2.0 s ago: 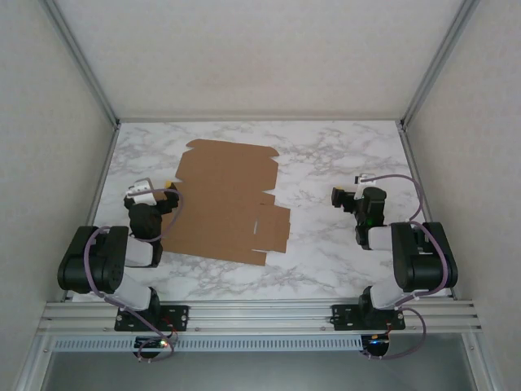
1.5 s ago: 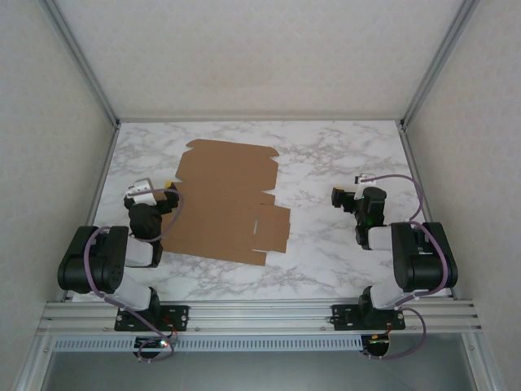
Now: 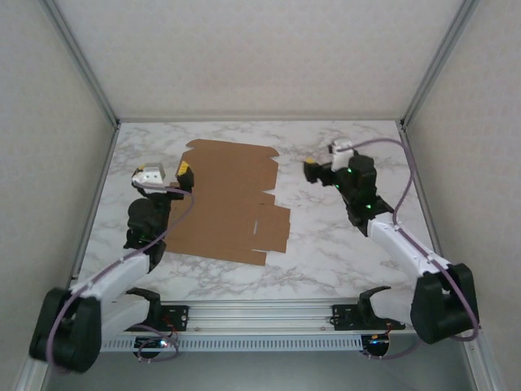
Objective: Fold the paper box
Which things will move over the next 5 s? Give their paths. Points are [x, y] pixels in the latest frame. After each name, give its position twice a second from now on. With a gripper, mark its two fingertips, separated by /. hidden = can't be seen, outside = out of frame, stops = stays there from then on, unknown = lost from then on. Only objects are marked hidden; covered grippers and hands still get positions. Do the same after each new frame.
brown cardboard box blank: [220, 203] [220, 203] [220, 203] [220, 203] [222, 204] [243, 209] [264, 205] stops
robot's left gripper: [150, 163]/[182, 162] [160, 164]/[190, 156] [174, 207]/[196, 191] [175, 223]/[195, 205] [174, 229]/[194, 210] [181, 229]/[202, 213] [196, 231]/[215, 217] [201, 216]/[213, 205] stops
robot's right gripper: [308, 160]/[337, 152] [296, 167]/[327, 166] [273, 222]/[284, 224] [250, 225]/[258, 226] [248, 229]/[261, 231] [267, 236]/[282, 233] [294, 225]/[312, 224] [306, 216]/[327, 224] [324, 239]/[338, 260] [327, 237]/[337, 259] [327, 233]/[333, 247]

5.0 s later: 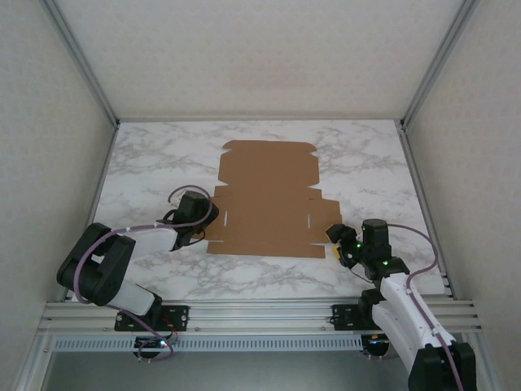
brown cardboard box blank: [266, 202] [266, 202] [266, 201] [265, 201] [265, 201] [265, 199] [264, 196] [262, 192] [259, 186] [257, 183] [255, 181]
robot's right gripper: [327, 233]/[333, 247] [325, 228]/[329, 241] [324, 228]/[328, 242] [323, 229]/[327, 242] [325, 231]/[329, 244] [324, 231]/[328, 245] [326, 225]/[329, 239] [328, 205]/[331, 220] [321, 190]/[327, 201] [313, 185]/[322, 190] [314, 182]/[323, 185]

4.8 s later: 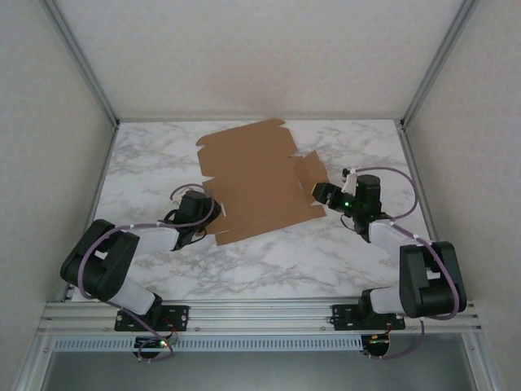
brown cardboard box blank: [256, 183] [253, 178] [252, 181] [250, 185] [250, 188] [251, 189] [253, 190] [253, 188] [264, 170] [303, 126] [305, 178]
robot's left gripper: [204, 215]/[214, 206] [204, 214]/[215, 206] [204, 215]/[216, 206] [197, 226]/[217, 215] [195, 228]/[216, 218] [233, 205]/[262, 207] [260, 225]/[282, 247] [256, 225]/[265, 233] [263, 212]/[263, 212] [287, 146]/[288, 146] [259, 152]/[259, 152]
robot's right gripper: [313, 188]/[323, 192] [314, 178]/[322, 181] [316, 177]/[316, 177] [320, 186]/[320, 186] [320, 213]/[320, 213] [327, 208]/[327, 208] [323, 203]/[323, 203] [322, 204]/[322, 204] [321, 191]/[335, 200] [363, 155]/[385, 166] [347, 148]/[371, 156]

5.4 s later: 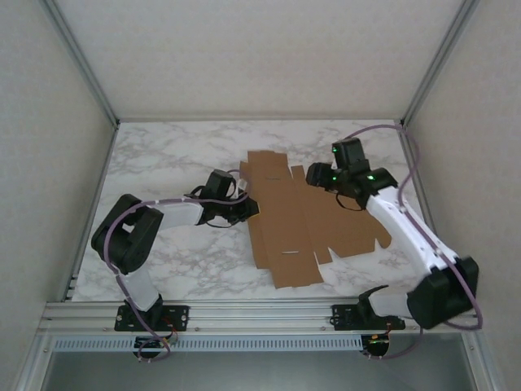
brown cardboard box blank: [306, 218] [300, 212] [297, 209] [291, 208] [277, 205] [262, 202] [266, 195] [271, 189] [273, 192] [272, 191] [268, 188]
robot's left gripper: [258, 212]/[259, 211] [249, 204]/[252, 203] [243, 204]/[246, 203] [239, 203]/[240, 203] [226, 198]/[226, 198] [212, 189]/[213, 189] [216, 180]/[217, 180] [237, 158]/[238, 158] [251, 160]/[252, 160] [258, 164]/[259, 163] [227, 159]/[228, 159]
robot's right gripper: [312, 175]/[331, 181] [311, 196]/[322, 197] [318, 208]/[329, 209] [313, 215]/[319, 215] [295, 214]/[300, 214] [280, 218]/[282, 219] [277, 208]/[278, 209] [266, 212]/[266, 213] [257, 213]/[257, 213] [256, 214]/[256, 214] [267, 208]/[272, 209]

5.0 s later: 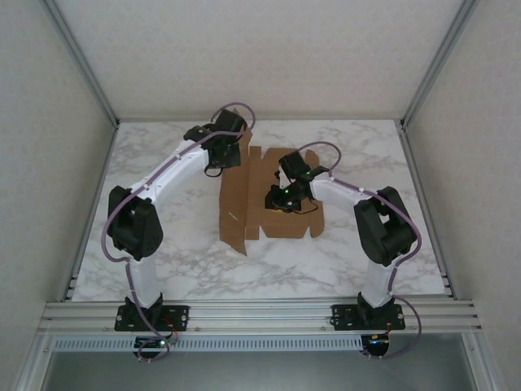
brown cardboard box blank: [268, 187] [265, 185] [262, 184] [259, 183] [256, 184] [259, 184] [264, 183] [267, 184] [267, 184] [266, 183] [265, 188]
robot's left gripper: [226, 160]/[226, 160] [222, 178]/[223, 179] [225, 159]/[225, 159] [230, 146]/[231, 146] [236, 147]/[237, 147] [249, 141]/[250, 141] [263, 143]/[263, 143] [269, 146]/[269, 147] [269, 147]/[269, 147] [267, 142]/[272, 153] [251, 127]/[267, 134]
robot's right gripper: [268, 208]/[273, 209] [302, 198]/[305, 199] [315, 211]/[319, 212] [278, 216]/[281, 218] [288, 200]/[295, 208] [332, 164]/[340, 177] [334, 151]/[341, 170] [314, 139]/[318, 157] [301, 139]/[302, 143] [303, 139]/[303, 139] [305, 144]/[305, 144]

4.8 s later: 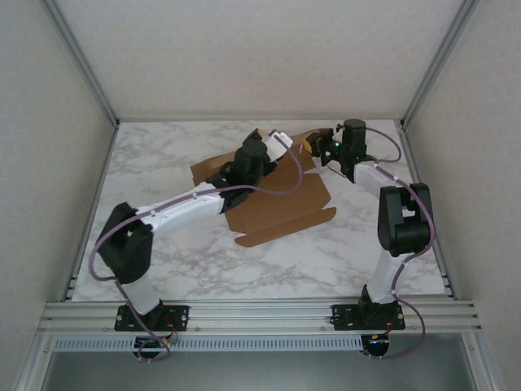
brown cardboard box blank: [266, 184] [262, 195] [265, 199] [262, 200] [259, 201] stops
robot's left gripper: [263, 133]/[275, 145] [225, 136]/[235, 129] [217, 166]/[216, 151] [226, 168]/[224, 155] [221, 157]/[221, 154] [218, 154]/[218, 153] [217, 157]/[217, 156] stops
robot's right gripper: [304, 140]/[304, 140] [300, 149]/[300, 149] [304, 152]/[304, 152] [301, 154]/[301, 155] [298, 156]/[298, 156] [290, 157]/[298, 171] [301, 139]/[318, 147] [289, 160]/[307, 164] [276, 157]/[287, 165] [293, 159]/[305, 169] [309, 183]/[315, 185]

